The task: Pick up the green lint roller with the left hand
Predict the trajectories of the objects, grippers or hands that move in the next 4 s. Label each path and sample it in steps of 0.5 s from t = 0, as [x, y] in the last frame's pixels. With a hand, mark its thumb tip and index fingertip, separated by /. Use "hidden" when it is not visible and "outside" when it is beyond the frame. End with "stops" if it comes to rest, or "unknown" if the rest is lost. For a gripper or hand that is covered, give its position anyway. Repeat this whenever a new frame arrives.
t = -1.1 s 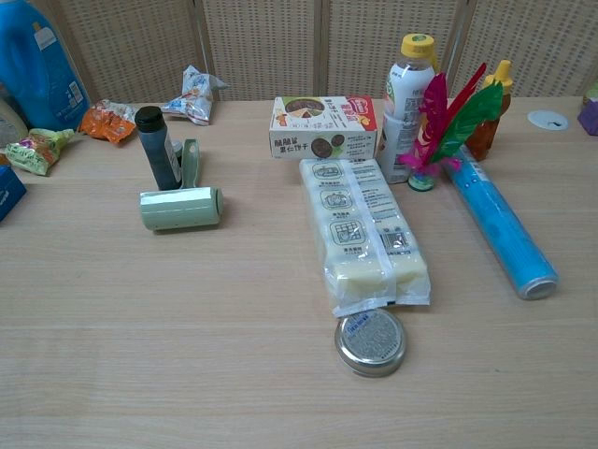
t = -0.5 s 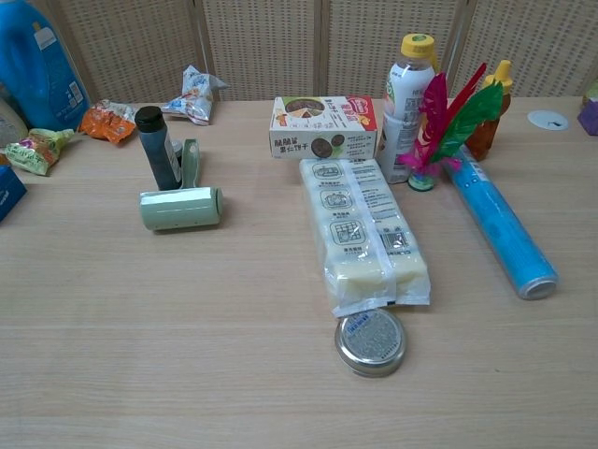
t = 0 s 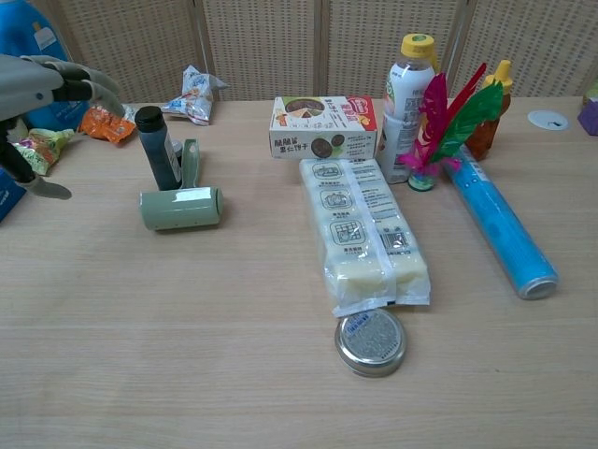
green lint roller: [183, 198] [183, 198] [183, 198] [183, 199] [186, 201] [215, 190] [226, 138] [216, 71] [210, 39]
white and red biscuit box: [323, 127] [323, 127] [323, 127] [323, 127] [323, 127] [323, 127] [334, 118] [353, 115] [364, 131]
long white plastic packet: [364, 234] [364, 234] [364, 234] [364, 234] [364, 234] [364, 234] [360, 230] [349, 222] [344, 222]
five-fingered robot hand: [70, 195]/[123, 114] [143, 210]/[188, 145] [176, 222]/[214, 164] [188, 231]/[221, 179] [189, 231]/[217, 191] [206, 210]/[230, 171] [211, 147]/[226, 103] [188, 77]/[206, 30] [167, 42]/[191, 0]

